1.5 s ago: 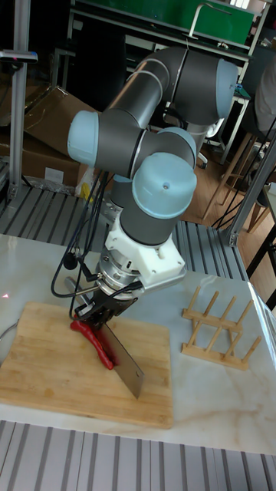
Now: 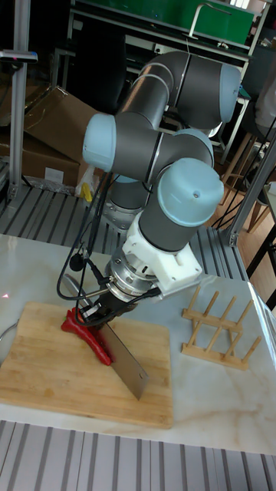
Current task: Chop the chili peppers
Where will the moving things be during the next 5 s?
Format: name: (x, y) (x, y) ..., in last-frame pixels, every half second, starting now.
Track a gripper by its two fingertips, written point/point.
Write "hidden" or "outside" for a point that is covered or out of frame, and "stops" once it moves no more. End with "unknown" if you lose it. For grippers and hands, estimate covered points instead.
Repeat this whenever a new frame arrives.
steel cleaver: (108, 343) (104, 338) (98, 332) (93, 327) (90, 325) (89, 326) (89, 329) (90, 332) (90, 333) (89, 335) (85, 335)
red chili pepper: (88, 336) (87, 337) (86, 338) (85, 339) (85, 339) (85, 340) (86, 340) (86, 341) (87, 341) (86, 342) (82, 342)
black robot gripper: (95, 328)/(100, 326) (90, 324)/(95, 322) (84, 319)/(89, 316) (79, 315)/(84, 312) (76, 314)/(81, 311) (76, 315)/(80, 312) (77, 318)/(81, 315) (78, 321)/(82, 318) (78, 322)/(82, 319) (76, 323)/(81, 320) (73, 324)/(78, 321)

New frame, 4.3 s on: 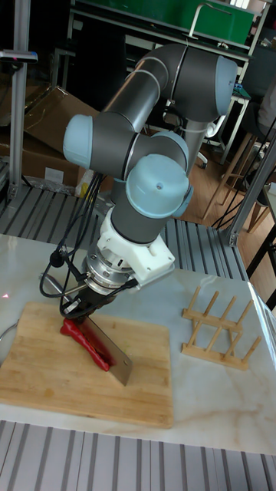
steel cleaver: (90, 334) (87, 335) (83, 335) (83, 336) (87, 339) (91, 342) (95, 344) (98, 346) (99, 344) (97, 341) (99, 342)
red chili pepper: (87, 342) (83, 342) (80, 343) (79, 344) (84, 347) (87, 350) (91, 352) (94, 355) (91, 351) (85, 344) (85, 344)
black robot gripper: (78, 323)/(82, 320) (74, 324)/(79, 321) (71, 324)/(76, 321) (71, 326)/(75, 323) (75, 329)/(80, 326) (79, 332)/(84, 329) (82, 333)/(87, 330) (86, 335)/(90, 332) (86, 334)/(91, 330) (84, 330)/(89, 327) (86, 331)/(91, 328)

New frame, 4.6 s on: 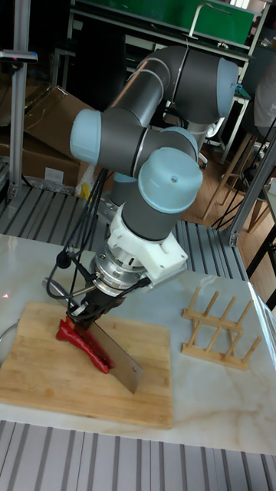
steel cleaver: (97, 340) (99, 342) (102, 345) (103, 345) (103, 344) (103, 342) (103, 340) (103, 338) (102, 337) (102, 337) (100, 335)
black robot gripper: (84, 329)/(89, 326) (86, 332)/(91, 329) (89, 334)/(94, 331) (89, 335)/(94, 332) (89, 334)/(93, 330) (89, 332)/(93, 329) (89, 329)/(94, 326) (89, 327)/(94, 324) (89, 326)/(94, 323) (89, 326)/(93, 323) (87, 324)/(92, 321)

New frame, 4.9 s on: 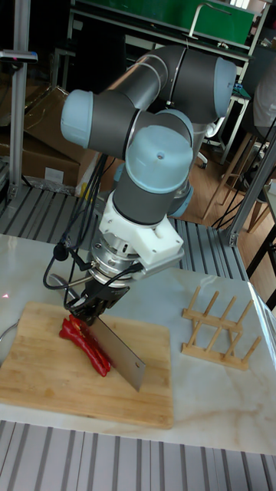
steel cleaver: (101, 337) (95, 331) (89, 326) (87, 325) (88, 326) (88, 328) (89, 329) (90, 330) (90, 331) stops
black robot gripper: (88, 325)/(93, 322) (83, 320)/(87, 317) (77, 315)/(82, 312) (75, 313)/(80, 310) (76, 314)/(81, 312) (76, 316)/(81, 313) (78, 317)/(83, 314) (79, 318)/(84, 315) (79, 318)/(84, 316) stops

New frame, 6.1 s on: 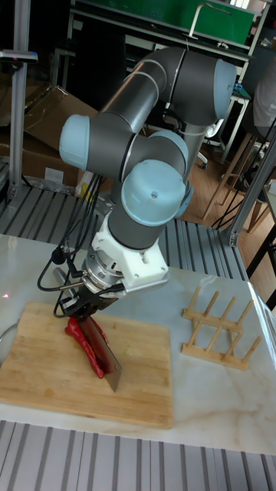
steel cleaver: (90, 335) (88, 335) (86, 335) (86, 336) (89, 339) (92, 342) (94, 344) (96, 346) (99, 347) (103, 349) (105, 349)
red chili pepper: (89, 345) (87, 345) (84, 346) (84, 347) (86, 349) (88, 352) (89, 354) (91, 356) (91, 357) stops
wooden cutting board: (90, 365) (90, 365) (90, 365) (90, 366) (91, 366) (91, 366) (93, 367) (94, 369) stops
black robot gripper: (79, 321)/(85, 319) (78, 322)/(83, 319) (76, 322)/(81, 319) (76, 323)/(81, 320) (79, 326)/(84, 323) (81, 329)/(87, 326) (83, 331)/(89, 328) (85, 333)/(91, 331) (87, 335)/(93, 332) (90, 337)/(95, 334) (92, 337)/(97, 334)

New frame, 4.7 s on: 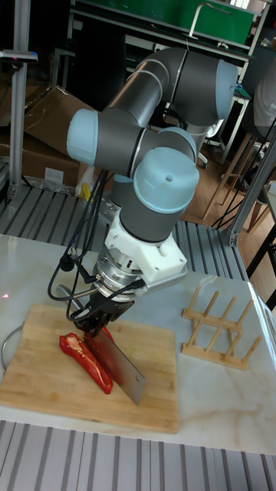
steel cleaver: (104, 349) (105, 349) (106, 350) (107, 352) (108, 353) (109, 354) (110, 354) (111, 354) (110, 352) (110, 351) (110, 350)
black robot gripper: (91, 337)/(97, 334) (93, 337)/(98, 334) (94, 337)/(99, 334) (95, 339)/(100, 336) (95, 341)/(101, 338) (96, 342)/(101, 339) (97, 342)/(102, 339) (97, 341)/(102, 338) (97, 340)/(102, 337) (97, 338)/(102, 335) (97, 337)/(102, 334)

